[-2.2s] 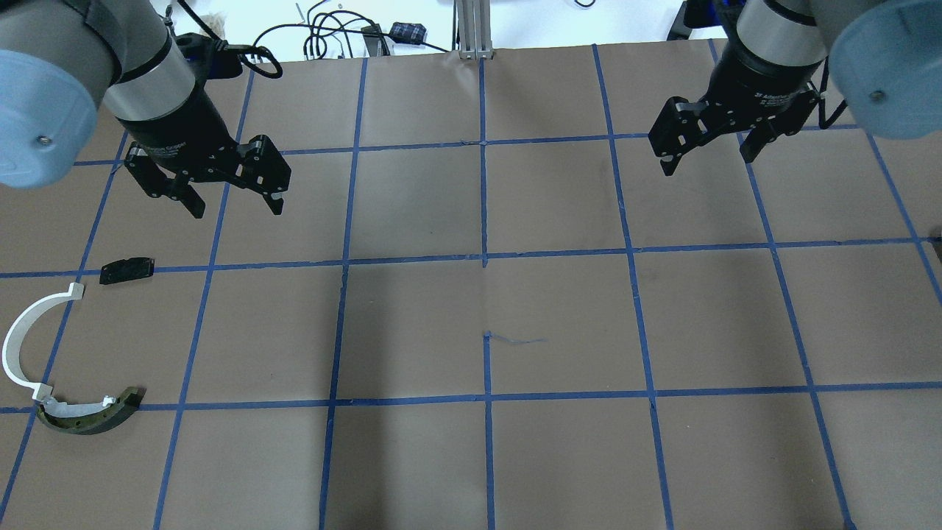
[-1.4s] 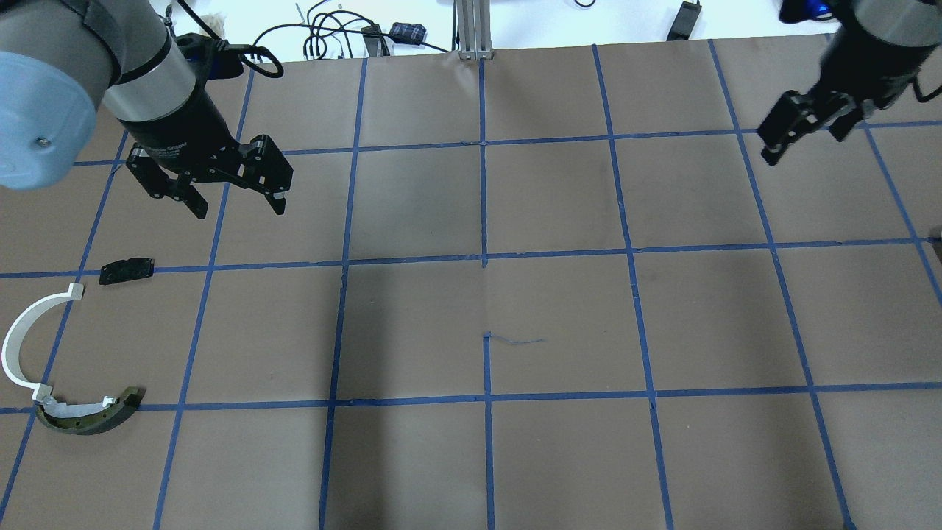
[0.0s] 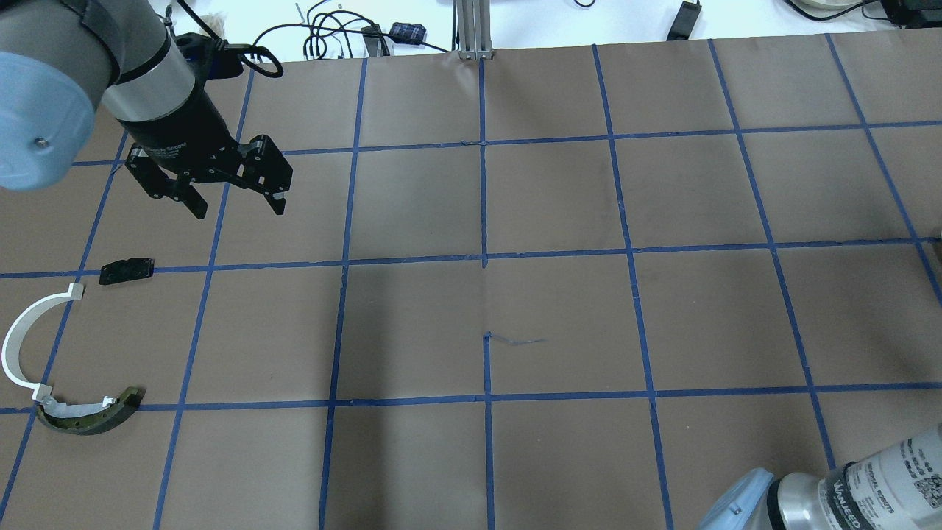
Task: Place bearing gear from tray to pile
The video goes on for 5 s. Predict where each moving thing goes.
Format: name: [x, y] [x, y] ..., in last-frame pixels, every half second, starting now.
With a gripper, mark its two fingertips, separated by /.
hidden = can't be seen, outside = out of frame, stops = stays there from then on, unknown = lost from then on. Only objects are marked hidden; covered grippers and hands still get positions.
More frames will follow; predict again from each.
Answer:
small black bearing gear: hidden hidden hidden hidden hidden [840, 195] [613, 210] [481, 279] [471, 294] stops
robot's left gripper: [209, 214]/[280, 210] [209, 214]/[280, 210] [209, 215]/[280, 211] [208, 216]/[280, 212] [208, 220]/[279, 216] [209, 220]/[280, 217] [209, 221]/[280, 217] [204, 217]/[274, 214] [206, 219]/[275, 216] [244, 228]/[309, 225] [347, 242]/[407, 245]
robot's right gripper: outside outside outside outside outside [854, 187]/[866, 180] [612, 213]/[626, 210] [482, 287]/[495, 284] [470, 294]/[495, 289] [590, 210]/[648, 201] [807, 179]/[871, 169]

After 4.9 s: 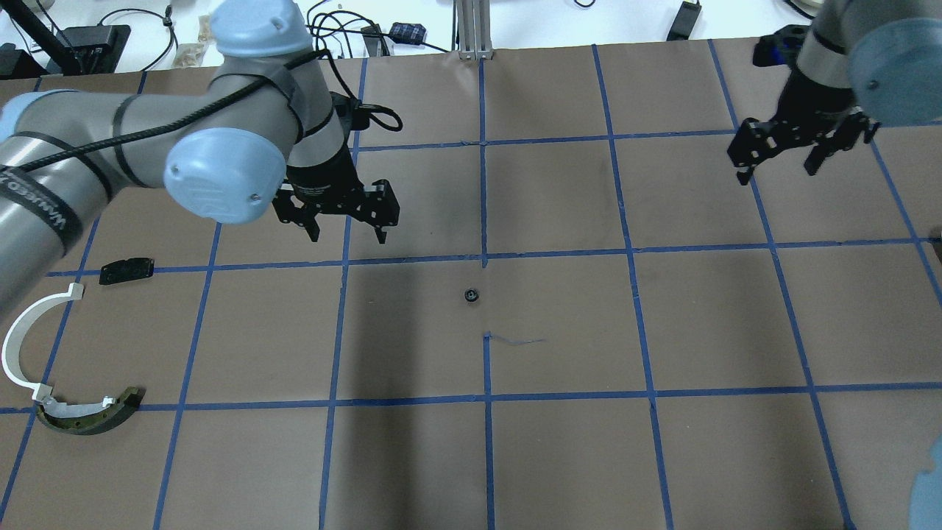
small black bearing gear: [471, 294] [471, 294] [471, 294] [471, 294] [471, 294] [468, 294] [379, 267] [277, 235] [193, 253] [117, 293] [90, 317]
small black bearing gear: hidden hidden hidden hidden hidden hidden hidden hidden hidden [467, 283] [454, 299]
robot's left gripper: [318, 237]/[379, 238] [403, 256]/[459, 261] [439, 275]/[491, 282] [444, 285]/[491, 292] [450, 291]/[487, 296] [460, 295]/[475, 297] [436, 271]/[449, 273] [290, 223]/[305, 224] [151, 257]/[165, 258] [79, 303]/[93, 302] [82, 322]/[96, 321]
robot's right gripper: [747, 179]/[811, 168] outside outside outside outside outside outside outside [789, 178]/[805, 176] [539, 242]/[553, 242] [445, 317]/[459, 316]

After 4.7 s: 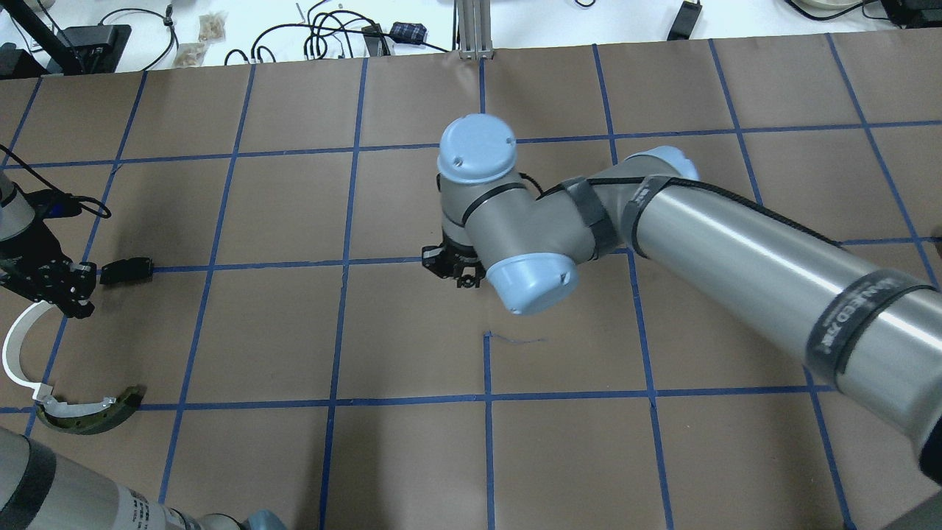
small black bearing gear: [82, 311] [95, 322] [100, 325] [100, 325] hidden hidden hidden hidden hidden hidden hidden
small black bearing gear: [467, 283] [444, 312] [436, 322] [436, 322] [436, 322] [436, 322] [436, 322] [436, 322] [436, 322] [430, 321] [414, 297]
robot's left gripper: [76, 315]/[89, 314] [86, 324]/[99, 323] [68, 315]/[116, 312] [128, 255]/[180, 258] [260, 224]/[312, 233] [366, 256]/[420, 262] [396, 291]/[449, 296] [411, 310]/[460, 312] [415, 316]/[459, 318] [419, 318]/[438, 319] [417, 300]/[429, 301]
robot's right gripper: [473, 284]/[487, 283] [442, 316]/[458, 315] [486, 223]/[542, 220] [599, 124]/[671, 118] [630, 147]/[709, 137] [638, 144]/[714, 131] [641, 144]/[717, 132] [649, 140]/[725, 129] stops

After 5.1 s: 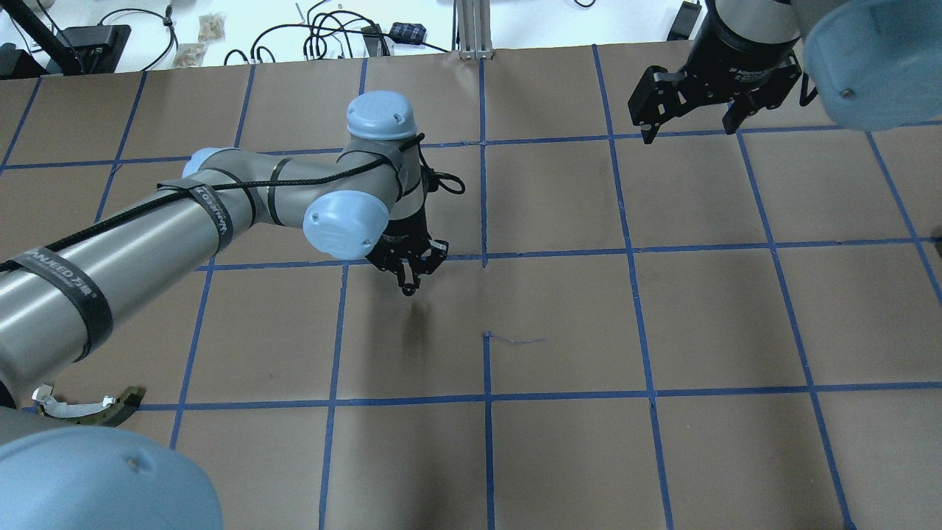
small black bearing gear: [409, 290] [287, 274] [165, 259] [107, 296] [102, 311] [108, 317] [115, 321] stops
robot's left gripper: [405, 285]/[417, 286] [267, 232]/[279, 233] [155, 248]/[167, 248] [105, 291]/[117, 291] [98, 311]/[108, 310] [100, 319]/[111, 318] [88, 318]/[121, 315] [70, 301]/[121, 298] [86, 219]/[141, 224] [150, 174]/[216, 175] [206, 189]/[278, 186]

